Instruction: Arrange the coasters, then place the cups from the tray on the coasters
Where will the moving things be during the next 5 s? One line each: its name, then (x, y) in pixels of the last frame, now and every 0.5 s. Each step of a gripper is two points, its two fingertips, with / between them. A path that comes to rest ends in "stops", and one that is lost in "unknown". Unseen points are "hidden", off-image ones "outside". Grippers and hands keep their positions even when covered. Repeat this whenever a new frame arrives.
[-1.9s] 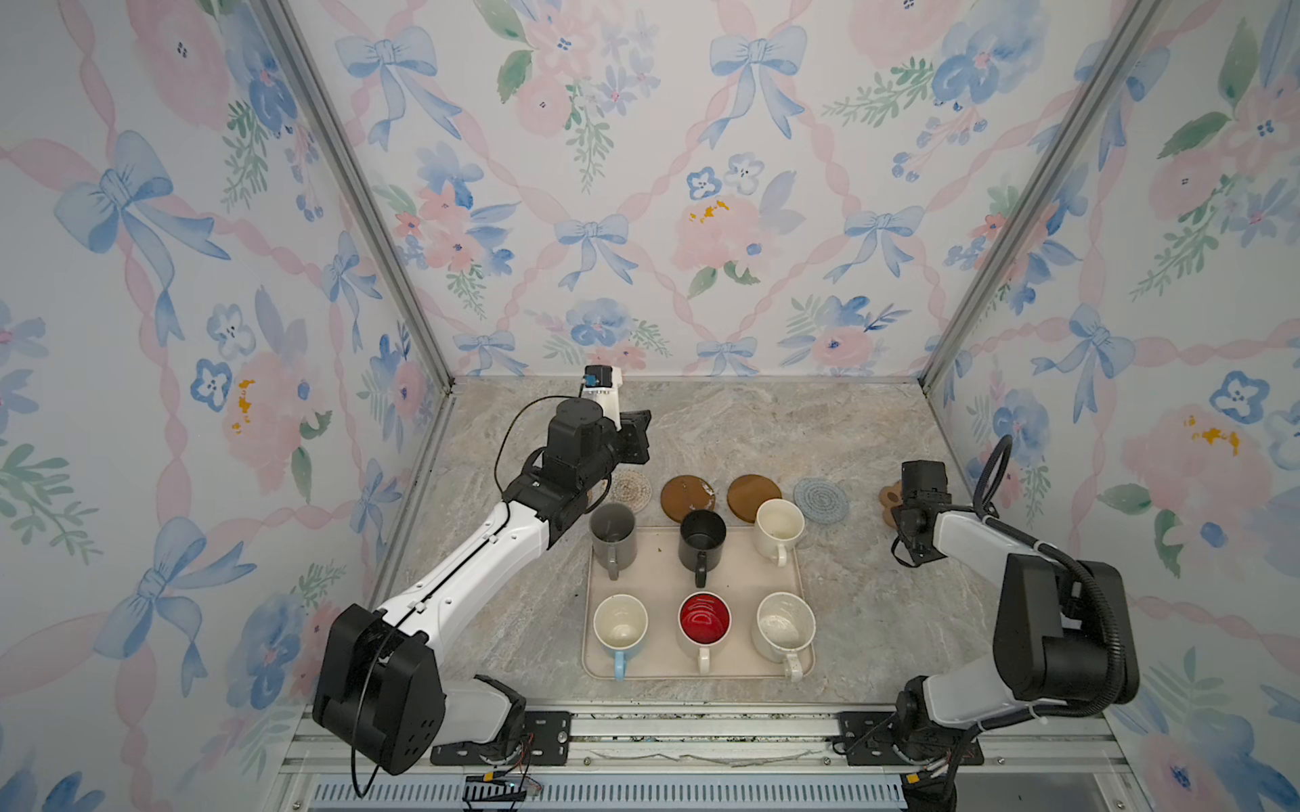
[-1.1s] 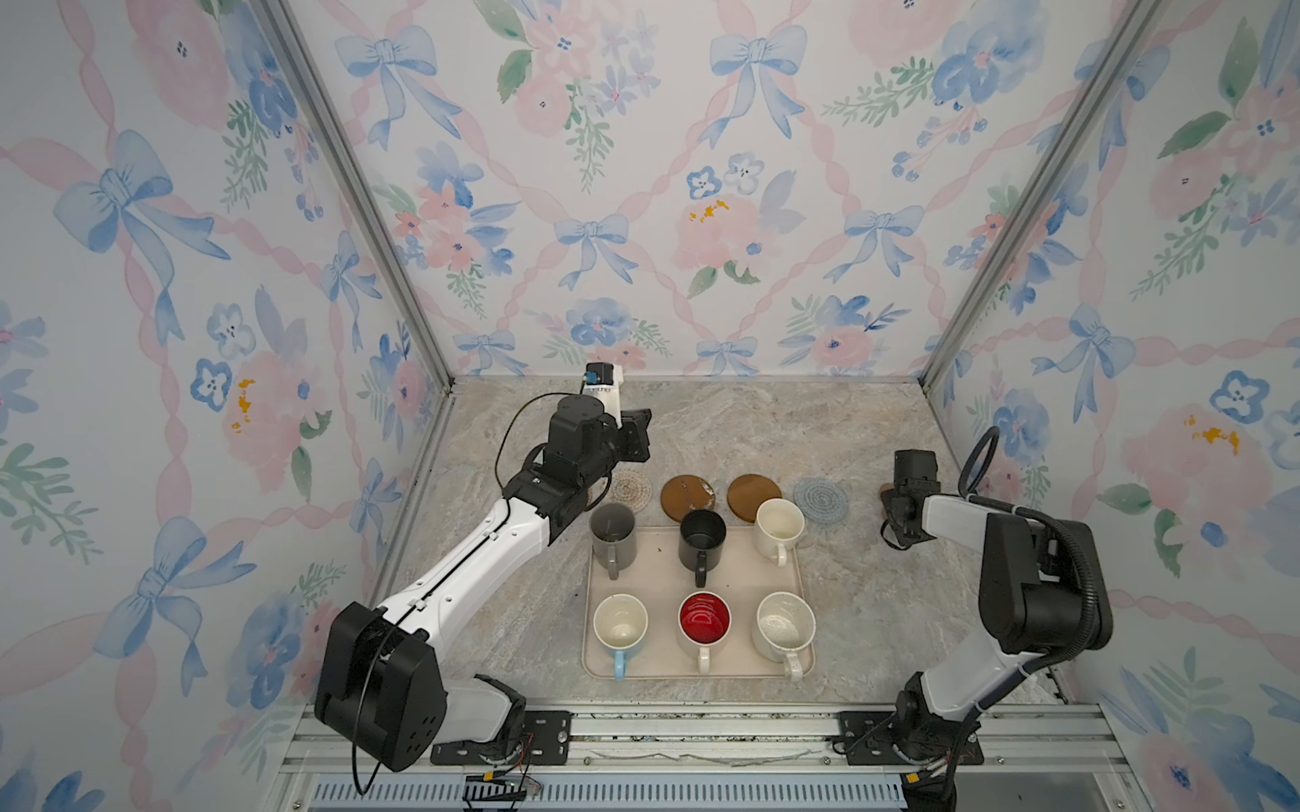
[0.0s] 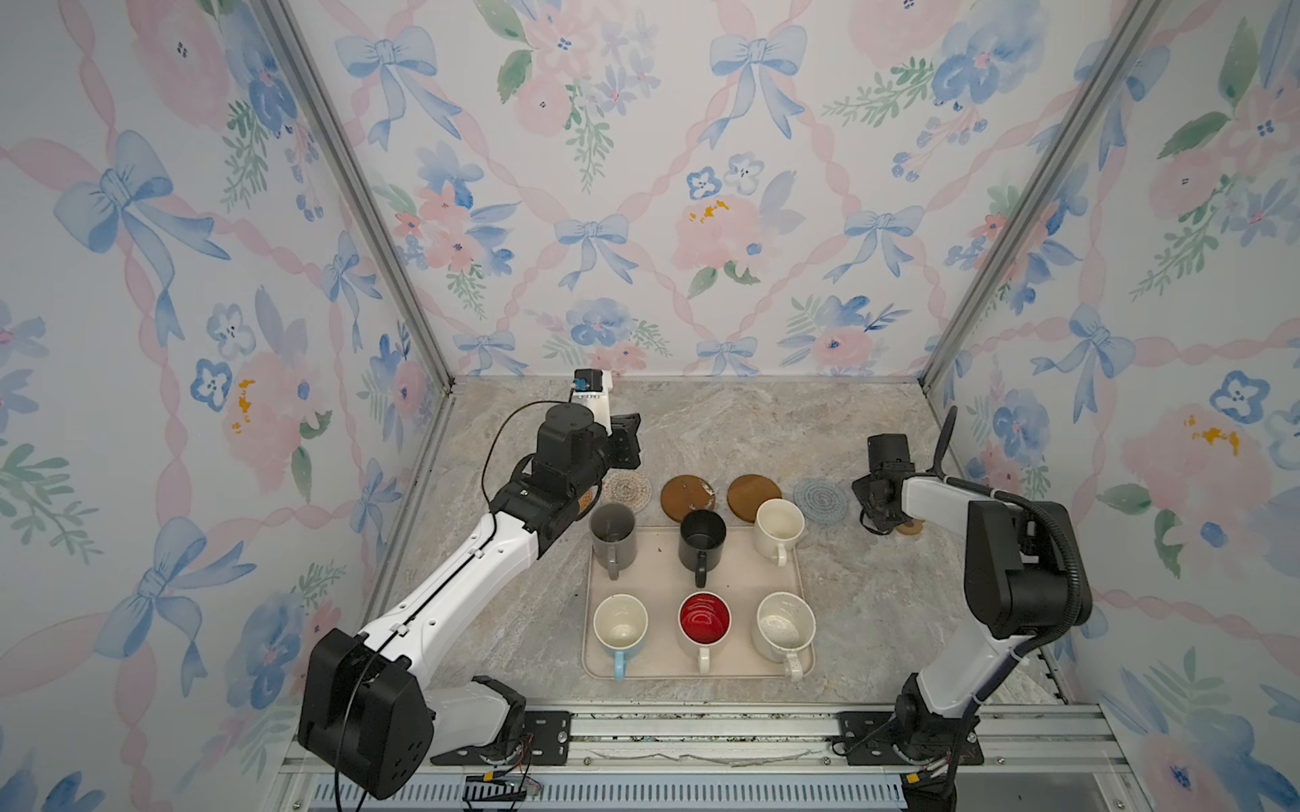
robot's left gripper: (636, 419)/(637, 419) (632, 419)/(633, 419) (631, 419)/(632, 419) (629, 418)/(630, 418) (628, 417)/(630, 417) (619, 435)/(621, 434) (597, 451)/(616, 448) (589, 478)/(617, 473) (578, 474)/(608, 467) stops
robot's right gripper: (872, 505)/(872, 505) (859, 494)/(859, 495) (859, 494)/(859, 495) (855, 499)/(856, 499) (860, 472)/(860, 473) (804, 477)/(841, 491) (765, 526)/(812, 526) (768, 560)/(796, 558) (767, 551)/(789, 551) (773, 553)/(786, 553) (778, 554)/(783, 555)

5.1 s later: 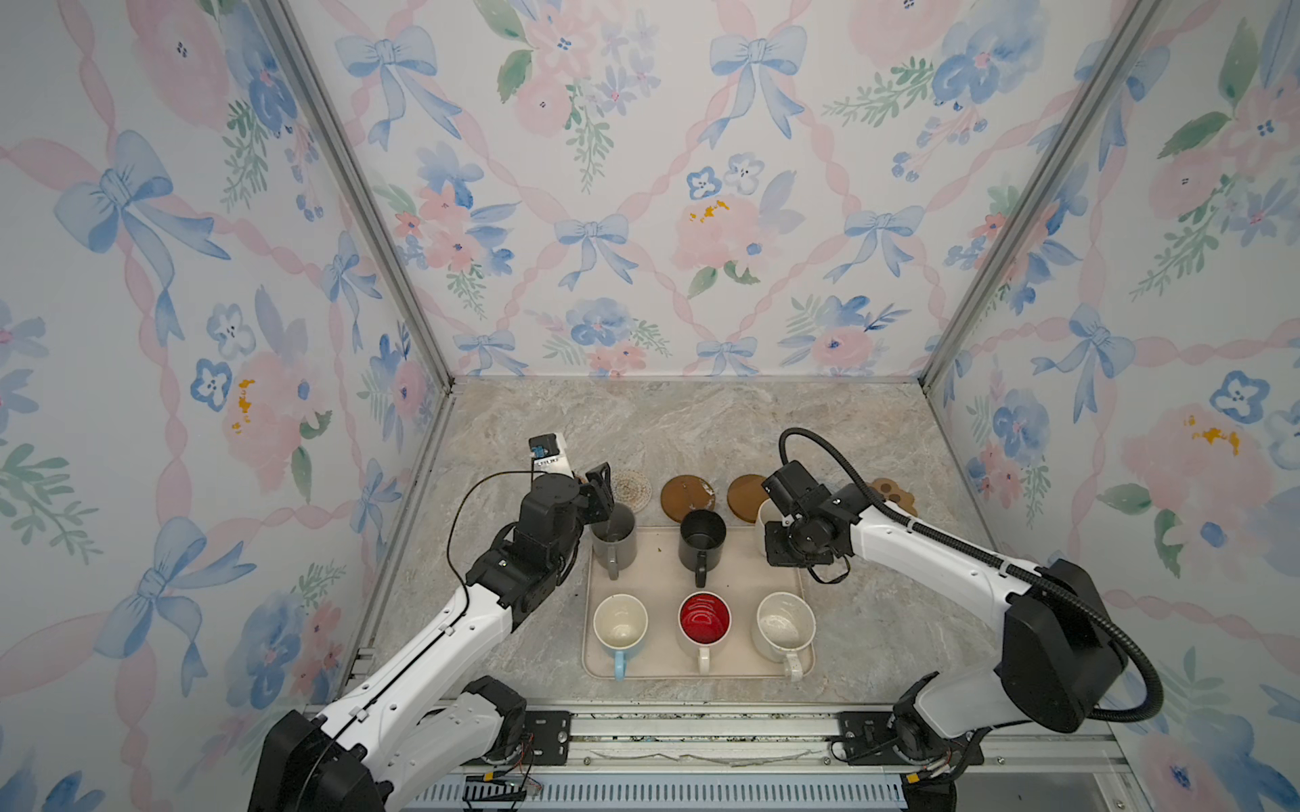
cream mug: (782, 526) (821, 501) (914, 483) (924, 481) (912, 481) (904, 482) (901, 482) (897, 483) (896, 483) hidden hidden
robot's left gripper: (576, 475)/(605, 468) (576, 474)/(606, 468) (578, 474)/(608, 467) (584, 476)/(613, 470) (584, 477)/(614, 471) (586, 478)/(615, 472) (586, 476)/(616, 470) (586, 476)/(616, 470) (601, 472)/(631, 470) (623, 507)/(654, 508) (602, 545)/(633, 543)
robot's right gripper: (778, 554)/(783, 554) (809, 528)/(815, 529) (893, 504)/(899, 506) (902, 509)/(907, 511) (895, 503)/(901, 506) (886, 501)/(891, 503) (885, 504)/(890, 505) (875, 499)/(900, 508) (883, 467)/(922, 479) (827, 453)/(863, 464) (798, 459)/(833, 467)

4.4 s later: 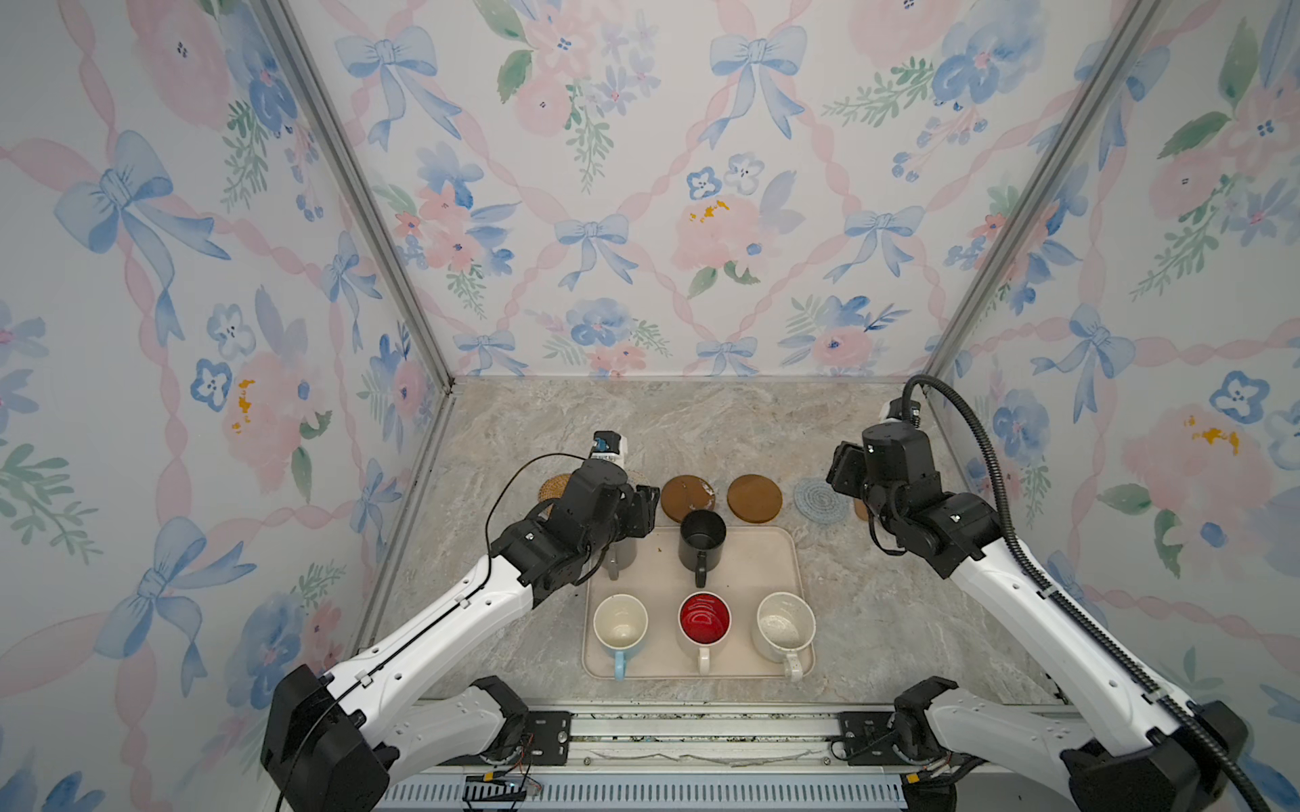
grey mug: (613, 536) hidden hidden hidden hidden hidden hidden (591, 505) (572, 486) (560, 479) (559, 479)
robot's left gripper: (624, 492)/(655, 493) (608, 540)/(639, 539) (599, 555)/(631, 553) (596, 558)/(625, 557) (594, 559)/(617, 558) (604, 560)/(607, 559) (601, 555)/(605, 555) (580, 528)/(584, 527) (560, 501)/(564, 500) (560, 493)/(564, 493) (556, 492)/(560, 491)
robot's right gripper: (836, 450)/(873, 462) (800, 458)/(835, 467) (796, 459)/(831, 467) stops

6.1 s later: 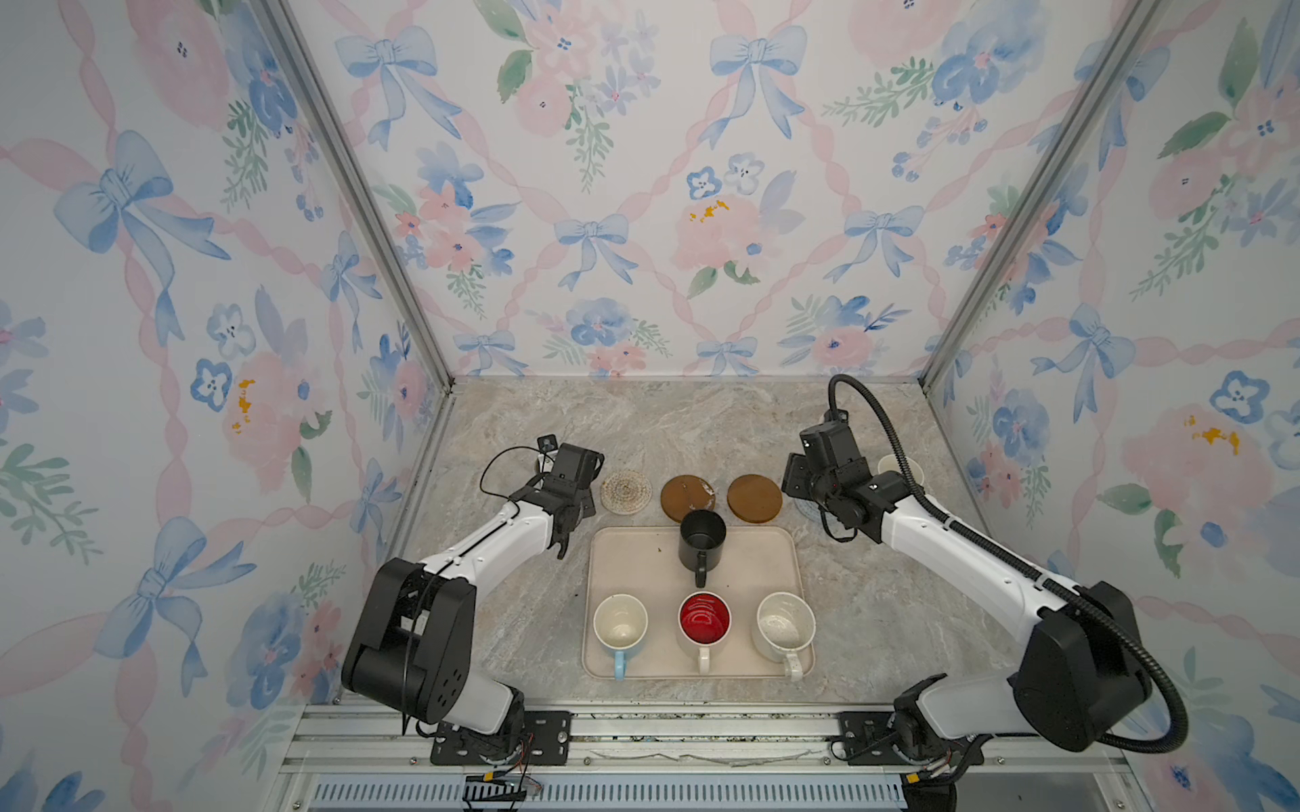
black mug: (703, 542) (703, 542) (703, 542) (703, 542) (703, 542) (703, 542) (703, 542) (703, 542) (703, 542) (707, 540) (727, 528)
robot's left gripper: (560, 498)/(563, 497) (557, 498)/(566, 496) (547, 495)/(577, 487) (555, 465)/(588, 456) (599, 479)/(631, 475) (597, 473)/(630, 468) (593, 473)/(625, 469) stops
robot's right gripper: (790, 467)/(823, 475) (790, 468)/(825, 475) (792, 468)/(827, 475) (771, 467)/(807, 470) (740, 504)/(777, 501) (703, 548)/(734, 545) (686, 571)/(712, 568) (691, 578)/(711, 577) (696, 568)/(712, 568) (707, 565)/(714, 565) (733, 547)/(740, 546)

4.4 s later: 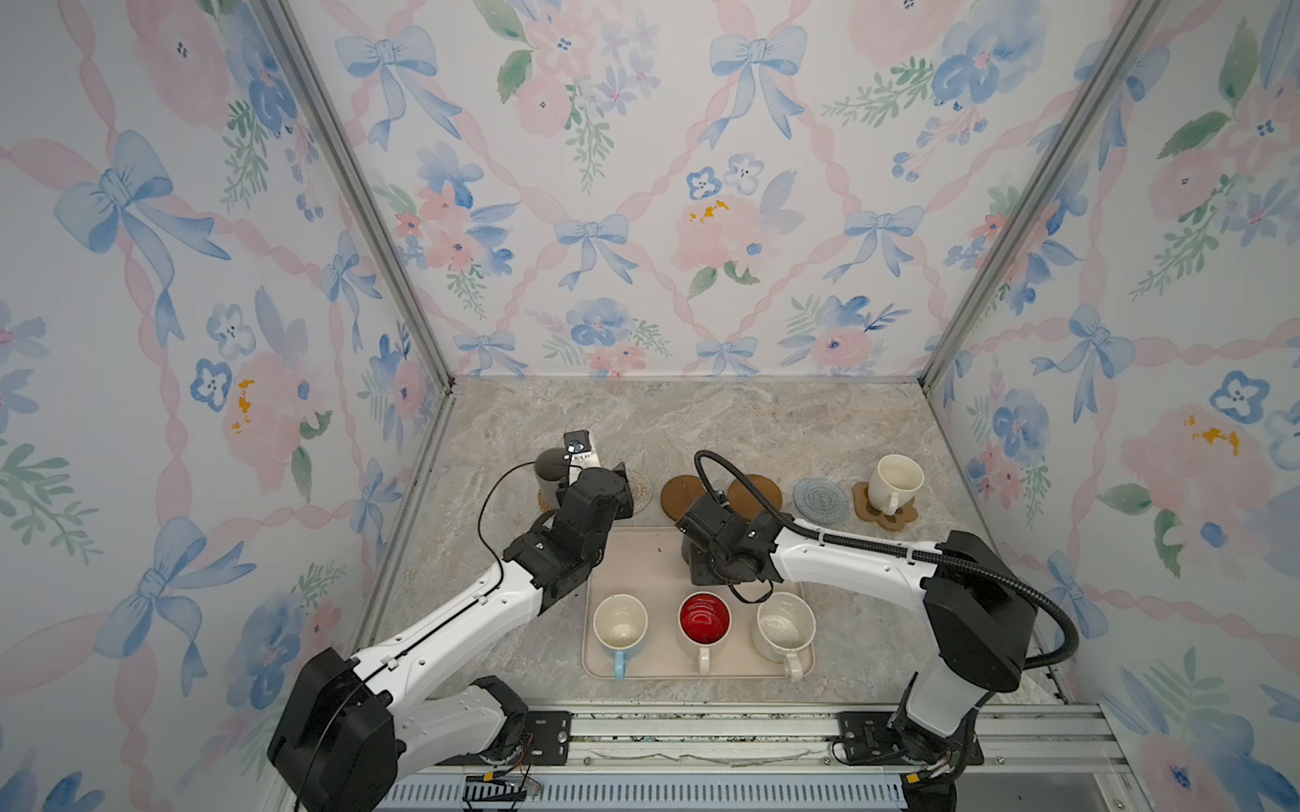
black mug: (703, 542) (723, 530) (780, 487) (817, 475) stops
robot's right gripper: (704, 566)/(711, 566) (726, 553)/(733, 553) (782, 498)/(789, 498) (829, 483)/(836, 485) (825, 492)/(832, 494) (824, 496)/(831, 497) (825, 496)/(832, 497) (825, 501)/(832, 502) (824, 499)/(831, 500) (818, 504)/(837, 507) (818, 487)/(857, 497)

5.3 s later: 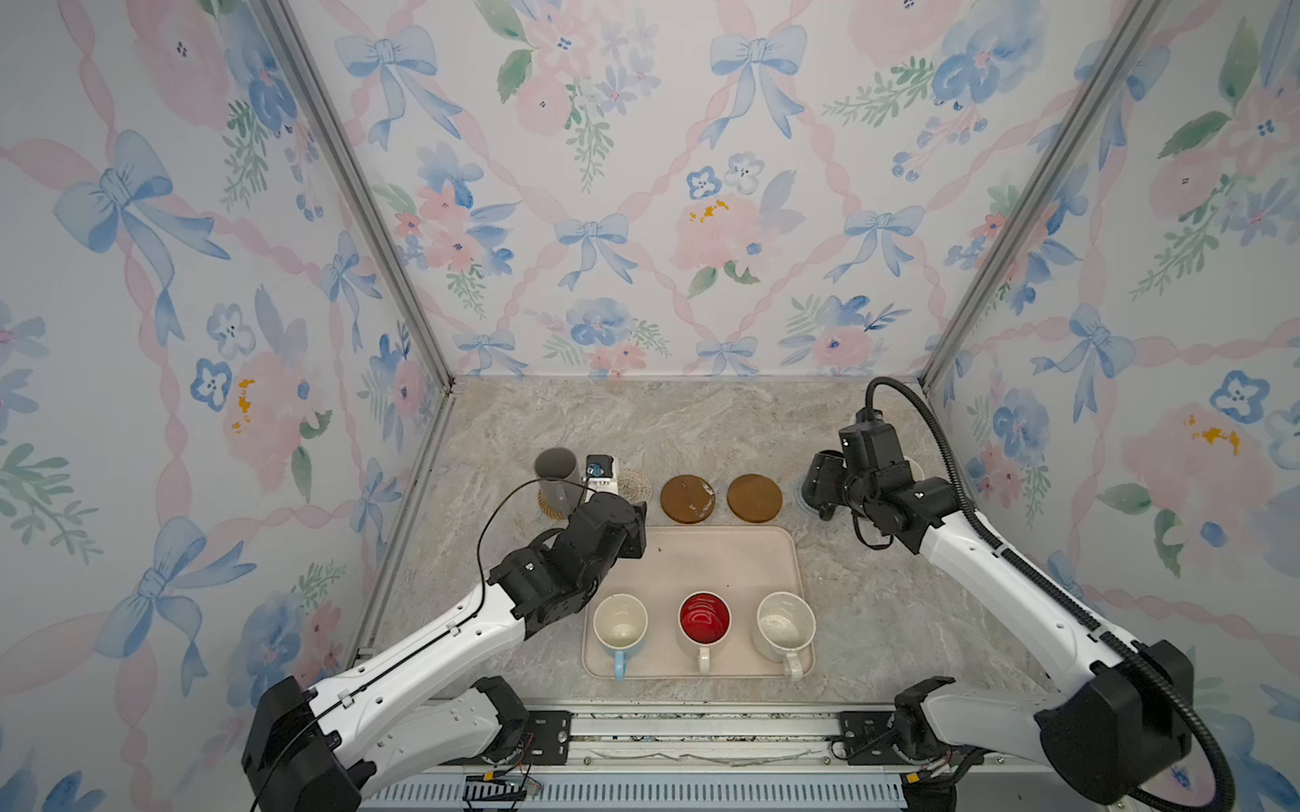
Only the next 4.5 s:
robot's left gripper: (611, 507)/(642, 507) (607, 565)/(635, 568) (605, 607)/(629, 612) (607, 630)/(628, 636) (606, 650)/(626, 658) (609, 661)/(628, 667) (603, 667)/(621, 670) (601, 657)/(619, 657) stops
robot's right gripper: (811, 469)/(852, 478) (764, 450)/(803, 457) (753, 453)/(790, 459) (747, 457)/(783, 463) (741, 464)/(777, 469) stops

